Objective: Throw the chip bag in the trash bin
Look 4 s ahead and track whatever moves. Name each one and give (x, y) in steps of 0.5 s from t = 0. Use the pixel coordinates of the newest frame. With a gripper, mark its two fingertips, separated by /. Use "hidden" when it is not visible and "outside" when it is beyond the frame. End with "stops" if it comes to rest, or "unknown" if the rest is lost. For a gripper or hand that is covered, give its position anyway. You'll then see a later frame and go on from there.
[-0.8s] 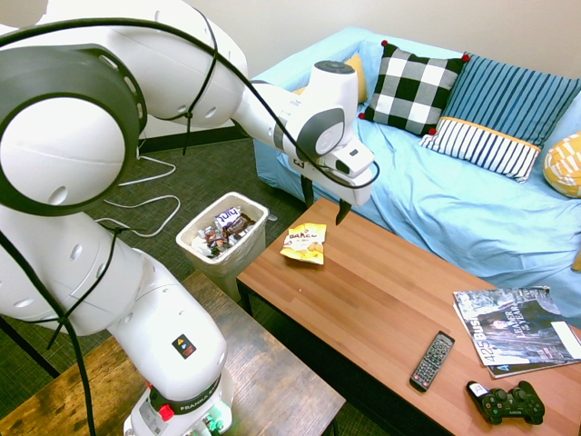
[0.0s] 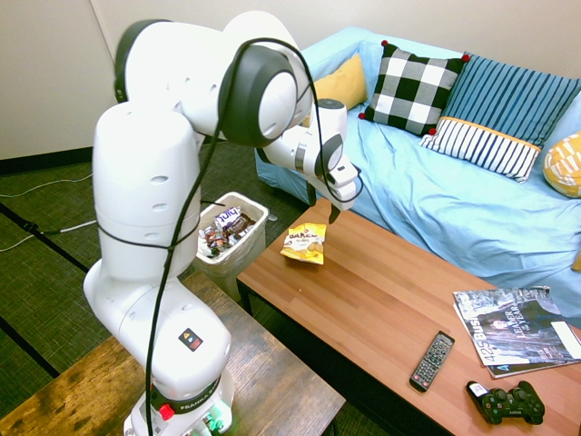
yellow chip bag: (305, 243) (306, 243) (306, 243) (306, 243) (308, 242) (309, 227) (266, 207) (222, 191) (213, 198)
gripper: (333, 221)/(316, 205) (325, 236)/(310, 221) (323, 246)/(308, 231) (324, 247)/(310, 231) (325, 245)/(316, 234) (323, 230)/(322, 228) (278, 190)/(278, 190) (226, 191)/(226, 191) (223, 193)/(223, 193)

